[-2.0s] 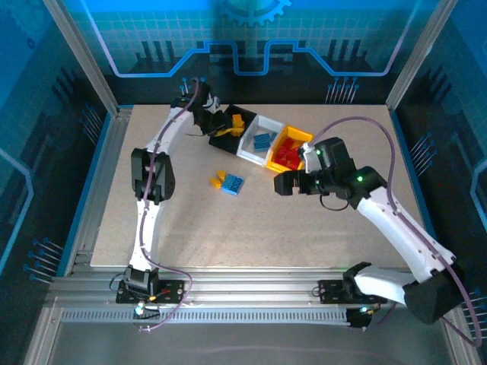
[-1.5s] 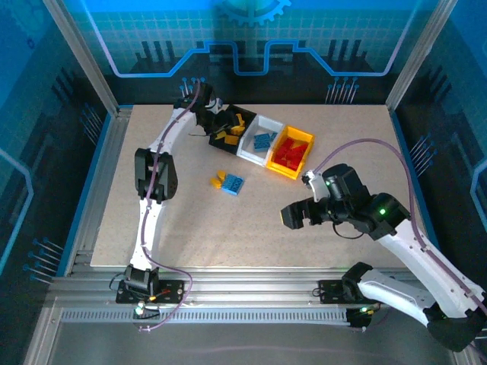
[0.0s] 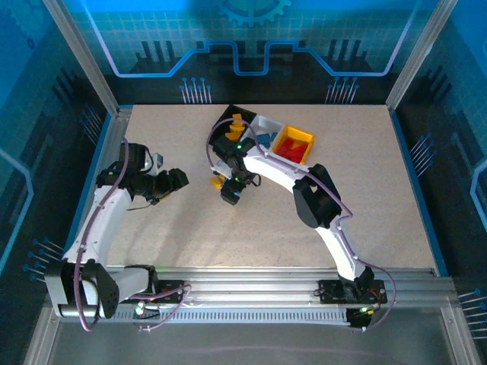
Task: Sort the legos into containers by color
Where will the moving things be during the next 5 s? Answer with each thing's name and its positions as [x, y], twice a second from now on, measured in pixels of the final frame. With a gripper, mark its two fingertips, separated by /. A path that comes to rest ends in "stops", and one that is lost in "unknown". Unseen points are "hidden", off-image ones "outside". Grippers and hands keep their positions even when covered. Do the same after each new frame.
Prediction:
blue lego brick: hidden hidden [228, 182] [228, 182] [228, 182] hidden hidden hidden hidden hidden [264, 137]
robot's left gripper: [170, 193]/[186, 183] [171, 195]/[187, 185] [171, 198]/[187, 188] [171, 200]/[187, 189] [185, 206]/[203, 199] [187, 206]/[205, 198] [182, 205]/[199, 196] [178, 211]/[195, 201] [177, 213]/[194, 202] [177, 212]/[194, 202] [190, 189]/[213, 185]
robot's right gripper: [233, 199]/[246, 179] [235, 196]/[248, 178] [236, 195]/[244, 182] [245, 177]/[257, 168] [258, 134]/[271, 135] [253, 135]/[270, 138] [219, 182]/[234, 166] [224, 192]/[237, 173] [227, 188]/[235, 176] [237, 182]/[248, 173] [267, 132]/[279, 136]

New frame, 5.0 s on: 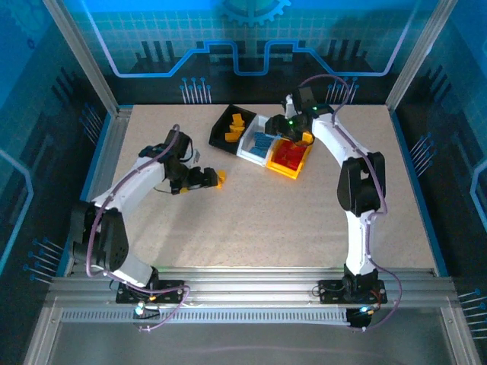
yellow lego brick: [215, 182] [215, 182] hidden [215, 182] [215, 185] [216, 172] [223, 143] [227, 133] [224, 131] [225, 131] hidden
robot's left gripper: [190, 190]/[213, 185] [195, 186]/[220, 185] [201, 189]/[223, 190] [207, 182]/[225, 185] [210, 184]/[221, 186] [206, 186]/[216, 188] [220, 133]/[231, 130] [224, 129]/[235, 121] [220, 134]/[235, 127] [211, 169]/[229, 167] [216, 175]/[233, 174]
robot's right gripper: [267, 132]/[279, 136] [259, 123]/[274, 132] [264, 134]/[281, 143] [269, 150]/[286, 158] [272, 150]/[288, 157] [270, 156]/[286, 162] [274, 165]/[291, 172] [279, 170]/[297, 176] [270, 176]/[288, 180] [258, 180]/[275, 182] [257, 180]/[275, 182]

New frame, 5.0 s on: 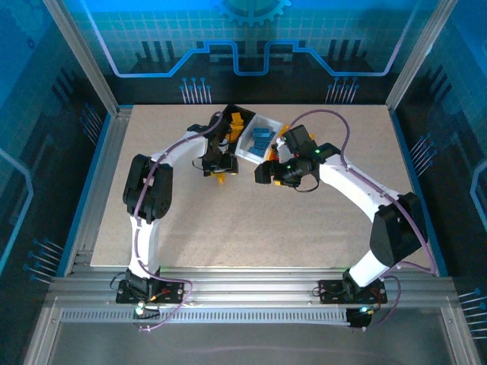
yellow lego brick: [221, 176] [221, 173] [223, 170] [223, 168] [221, 172] [218, 151] [223, 139] [225, 134] stops
robot's left gripper: [216, 175]/[233, 174] [216, 172]/[232, 171] [212, 173]/[229, 173] [218, 166]/[231, 166] [217, 168]/[226, 167] [217, 142]/[224, 137] [223, 126]/[232, 114] [213, 130]/[225, 119] [189, 149]/[212, 140] [166, 168]/[191, 161] [155, 176]/[182, 173]
robot's right gripper: [257, 180]/[275, 182] [261, 185]/[279, 187] [261, 186]/[279, 188] [263, 184]/[281, 187] [265, 184]/[282, 186] [271, 183]/[289, 186] [276, 185]/[294, 189] [277, 178]/[296, 182] [295, 155]/[322, 156] [301, 150]/[329, 152] [310, 153]/[340, 151]

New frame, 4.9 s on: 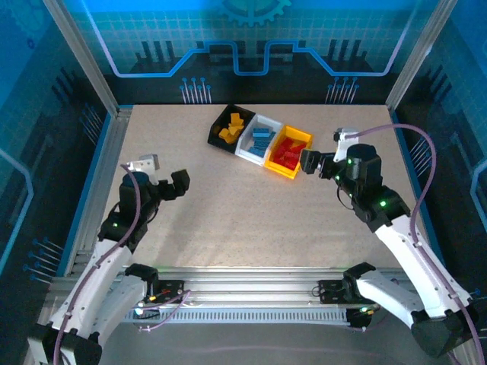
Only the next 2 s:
robot's right gripper: [307, 150]/[336, 149] [327, 156]/[357, 156] [318, 167]/[345, 165] stops

